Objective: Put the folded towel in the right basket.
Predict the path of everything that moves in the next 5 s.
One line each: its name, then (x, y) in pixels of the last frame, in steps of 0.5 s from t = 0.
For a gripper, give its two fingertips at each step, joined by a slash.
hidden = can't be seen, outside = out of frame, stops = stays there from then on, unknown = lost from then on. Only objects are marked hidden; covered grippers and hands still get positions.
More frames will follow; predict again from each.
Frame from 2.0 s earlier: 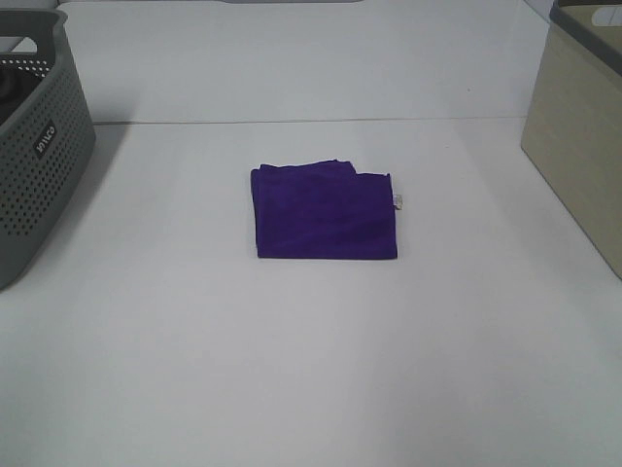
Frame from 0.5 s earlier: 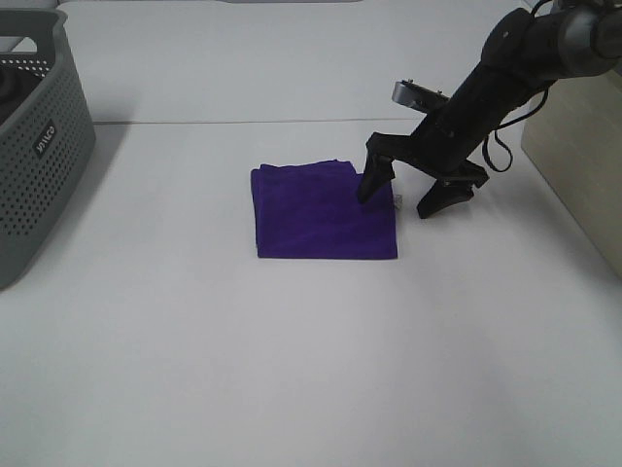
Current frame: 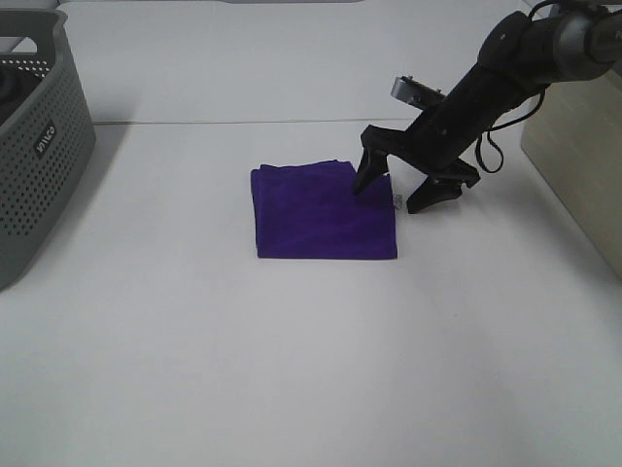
folded purple towel: (325, 211) (253, 220) (270, 199) (386, 52) hidden hidden hidden hidden hidden hidden hidden
black robot gripper: (355, 193)/(410, 212) (285, 228)/(293, 230) (299, 201)/(304, 202) (397, 7)/(401, 9) outside outside outside outside outside outside outside

